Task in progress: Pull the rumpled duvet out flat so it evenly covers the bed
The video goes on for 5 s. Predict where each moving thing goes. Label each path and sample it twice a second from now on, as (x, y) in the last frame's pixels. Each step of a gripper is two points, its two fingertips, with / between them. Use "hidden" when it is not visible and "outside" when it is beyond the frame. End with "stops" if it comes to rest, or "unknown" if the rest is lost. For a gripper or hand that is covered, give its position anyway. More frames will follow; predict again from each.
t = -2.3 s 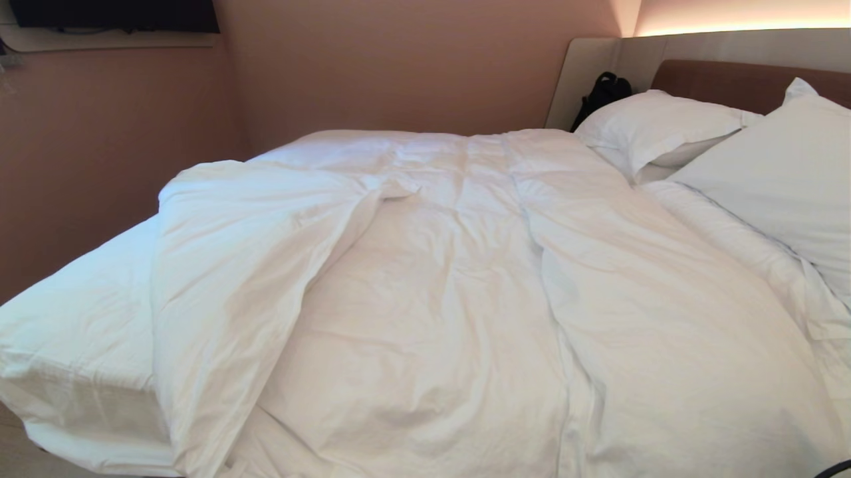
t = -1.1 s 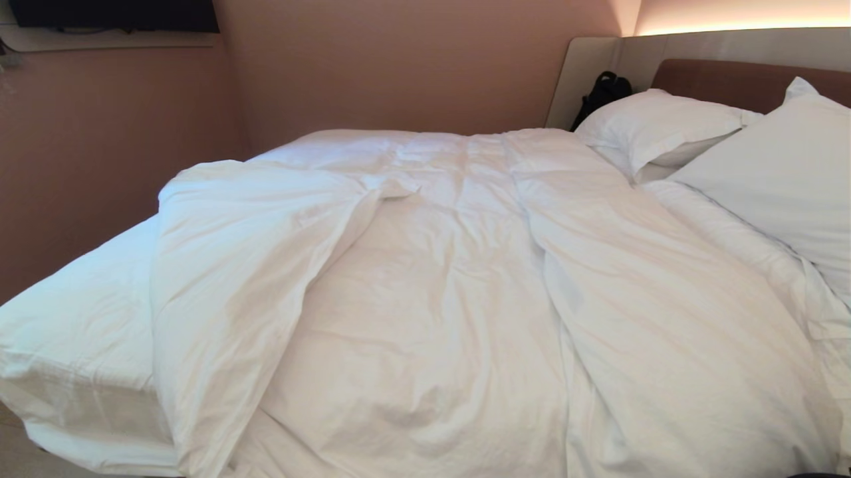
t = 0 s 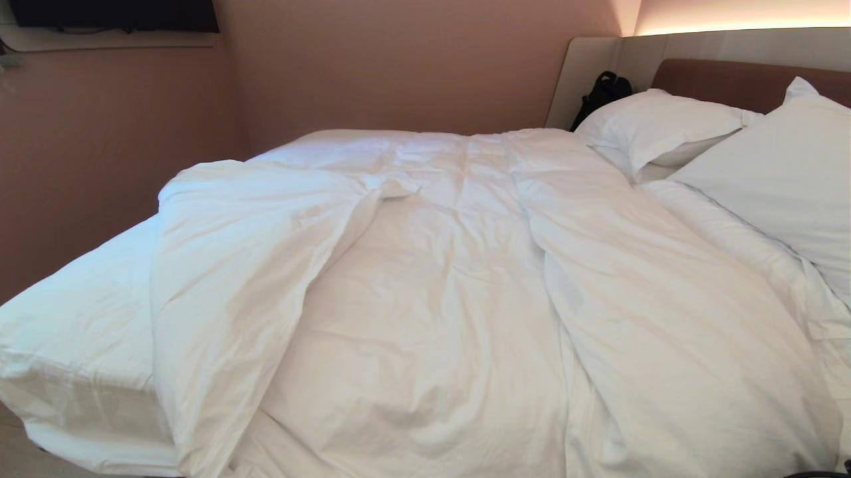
robot's right gripper: outside outside outside outside outside (831, 400)/(831, 401) (801, 419)/(801, 419) (756, 406)/(756, 406) (702, 386)/(702, 386) (691, 369)/(691, 369) (656, 355)/(656, 355)

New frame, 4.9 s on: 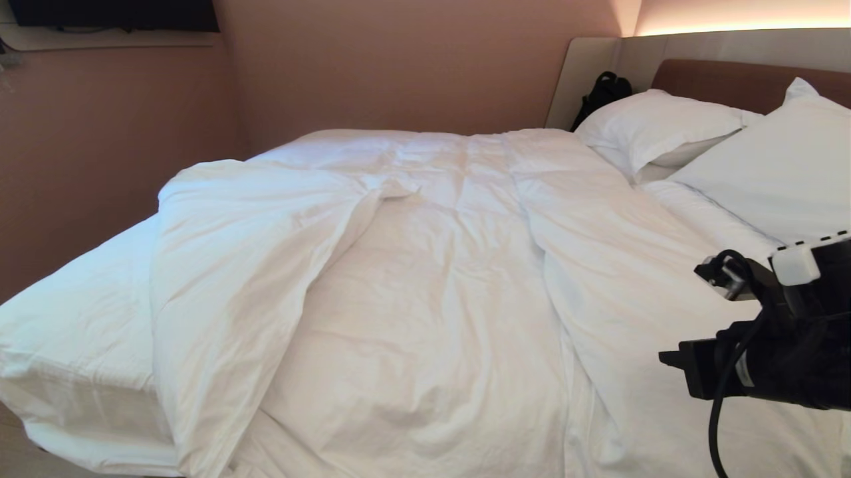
robot's right gripper: (662, 357)/(662, 357) (640, 353)/(640, 353) (626, 357)/(626, 357) (612, 361)/(612, 361) (587, 365)/(587, 365) (575, 378)/(578, 377) (546, 381)/(585, 363) (543, 381)/(597, 360) (549, 385)/(609, 359) (543, 399)/(605, 369) (559, 406)/(620, 373)

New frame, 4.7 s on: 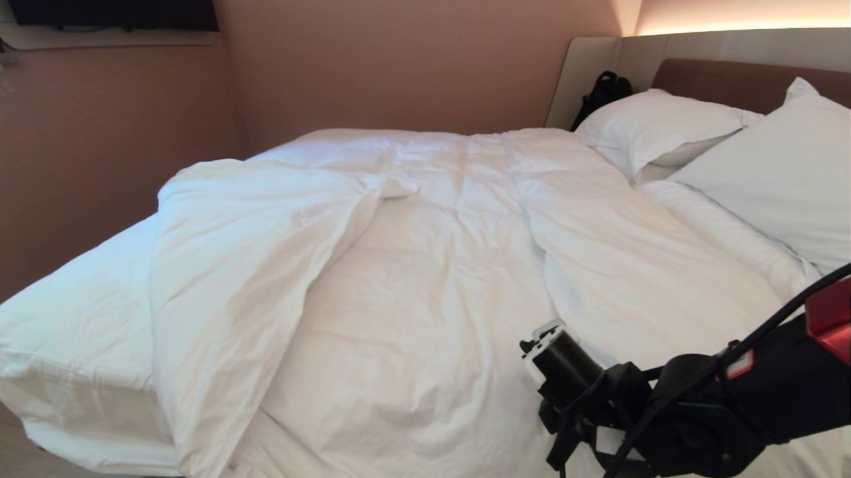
robot's right gripper: (548, 404)/(610, 372) (564, 407)/(626, 373) (561, 414)/(622, 378) (559, 419)/(620, 382) (557, 431)/(615, 393) (563, 428)/(620, 390) (563, 431)/(621, 393) (577, 453)/(635, 411) outside/(628, 451) outside/(615, 451) outside/(608, 456)

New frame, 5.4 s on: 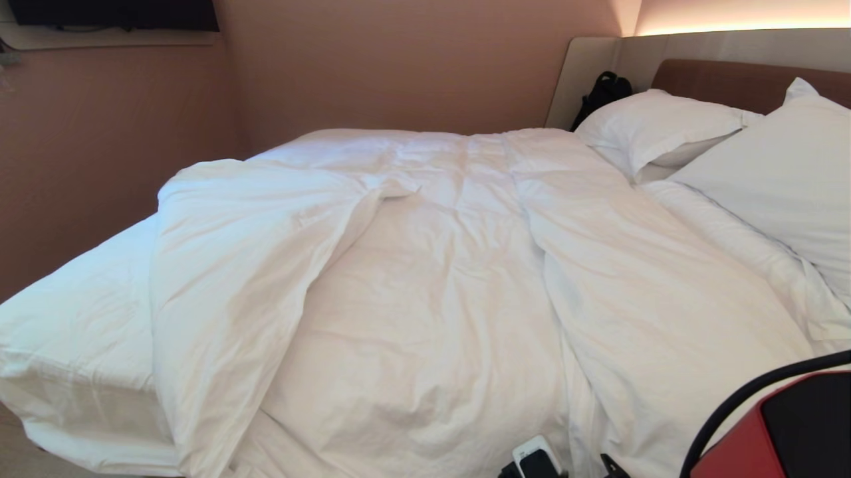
robot's right gripper: outside/(601, 456) (538, 476)/(602, 445) (550, 459)/(613, 433) (565, 446)/(629, 422) (573, 447)/(637, 422) (579, 447)/(619, 431) (596, 440)/(597, 439) (597, 444)/(598, 444) (592, 475)/(593, 475) outside outside

